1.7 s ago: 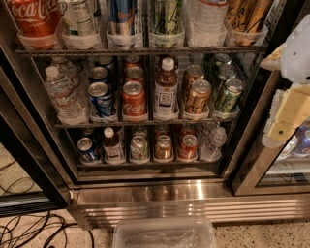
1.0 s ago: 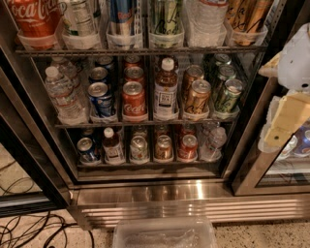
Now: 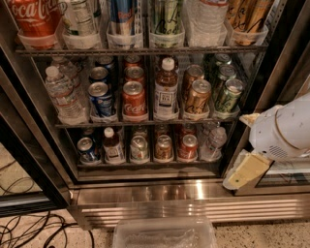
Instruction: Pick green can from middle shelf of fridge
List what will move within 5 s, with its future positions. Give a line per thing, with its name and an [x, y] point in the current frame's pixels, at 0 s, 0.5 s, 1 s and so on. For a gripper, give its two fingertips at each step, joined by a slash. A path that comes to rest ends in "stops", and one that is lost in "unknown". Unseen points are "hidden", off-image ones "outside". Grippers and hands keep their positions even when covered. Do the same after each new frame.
robot gripper: [226, 187]/[240, 118] [223, 187]/[241, 121] [215, 185]/[243, 127] [204, 178]/[246, 132] [196, 159]/[247, 122] [195, 152]/[247, 116] [202, 147]/[248, 120] [204, 137]/[244, 122] [197, 134]/[248, 117] [194, 134]/[256, 116] [195, 128]/[252, 114]

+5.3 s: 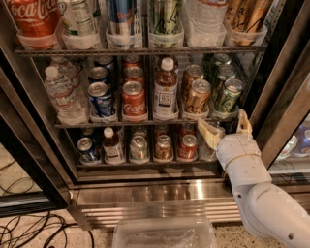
robot gripper: [199, 120]/[242, 110] [205, 114]/[243, 107] [211, 107]/[245, 104] [212, 105]/[245, 102] [213, 102]/[245, 99] [213, 99]/[244, 96] [213, 97]/[244, 94] stops

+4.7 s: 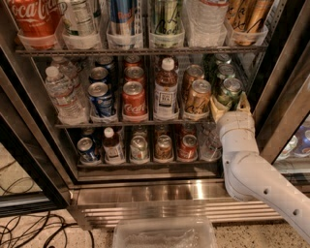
green soda can: [228, 96] [227, 96] [229, 95] [232, 93] [235, 91] [248, 115] [249, 122] [243, 122] [237, 125] [227, 130] [211, 135]
robot gripper: [212, 96]/[243, 93] [212, 96]/[242, 92] [214, 94]/[245, 91] [216, 91]/[249, 88] [218, 88]/[252, 86] [231, 113]/[267, 108] [232, 121]/[268, 114] [226, 121]/[262, 112] [219, 126]/[254, 115] [209, 133]/[243, 118] [193, 139]/[227, 121]

